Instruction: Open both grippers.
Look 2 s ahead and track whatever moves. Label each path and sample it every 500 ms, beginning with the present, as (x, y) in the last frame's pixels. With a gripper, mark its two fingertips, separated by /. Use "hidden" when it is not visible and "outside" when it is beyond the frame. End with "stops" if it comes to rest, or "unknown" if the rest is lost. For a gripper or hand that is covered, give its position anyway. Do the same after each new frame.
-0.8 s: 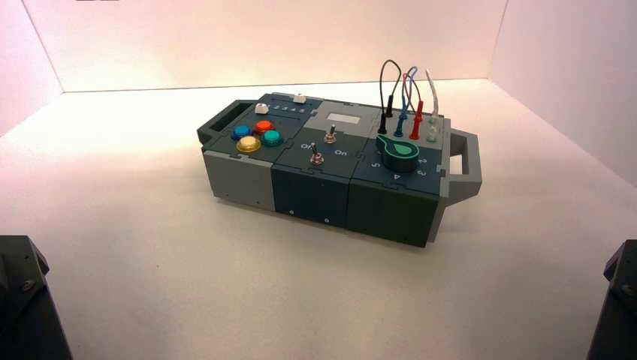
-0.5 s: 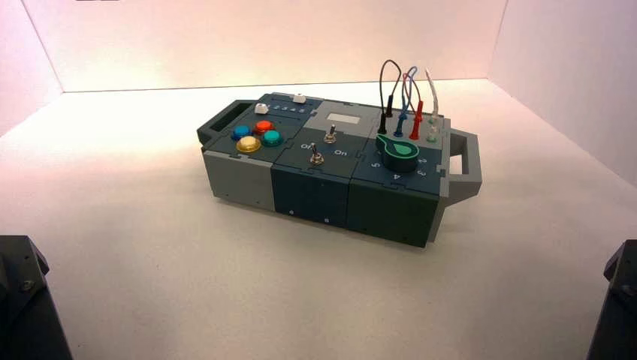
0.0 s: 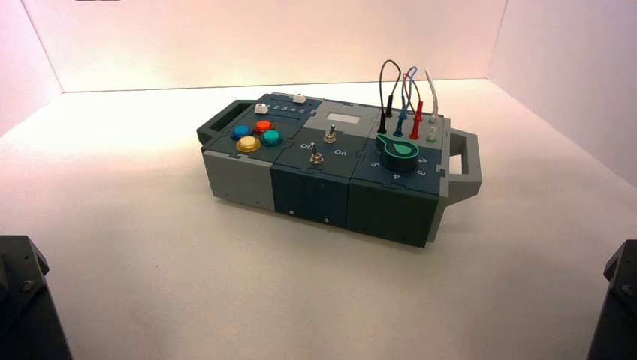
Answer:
robot's right gripper: outside outside outside outside/(552, 3) outside/(551, 4)

